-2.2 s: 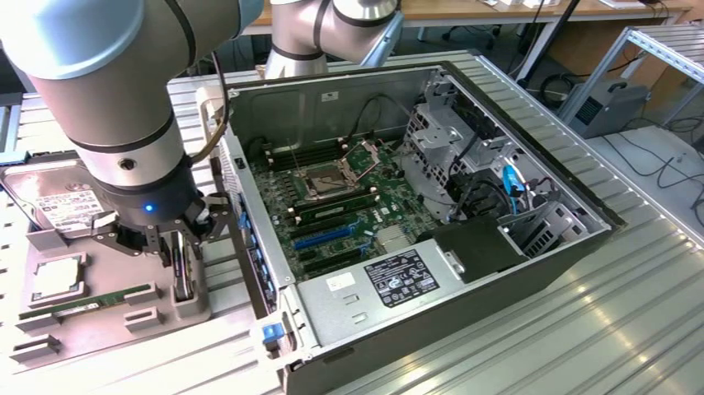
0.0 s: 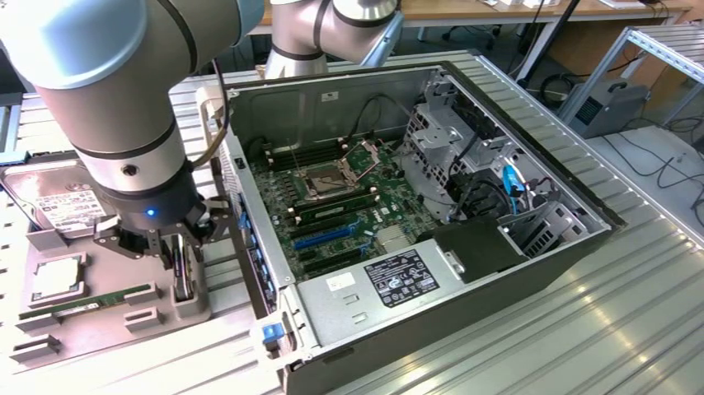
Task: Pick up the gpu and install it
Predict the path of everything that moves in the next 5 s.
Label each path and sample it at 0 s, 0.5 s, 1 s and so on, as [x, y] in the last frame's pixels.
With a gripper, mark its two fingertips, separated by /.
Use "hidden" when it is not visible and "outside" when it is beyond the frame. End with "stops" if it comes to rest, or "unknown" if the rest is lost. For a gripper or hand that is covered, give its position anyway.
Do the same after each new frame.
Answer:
gripper: [199, 256]/[172, 263] [200, 257]/[172, 263] [200, 257]/[172, 263] [196, 245]/[169, 251] [194, 232]/[167, 237] [191, 237]/[166, 242] [186, 238]/[172, 241] stops

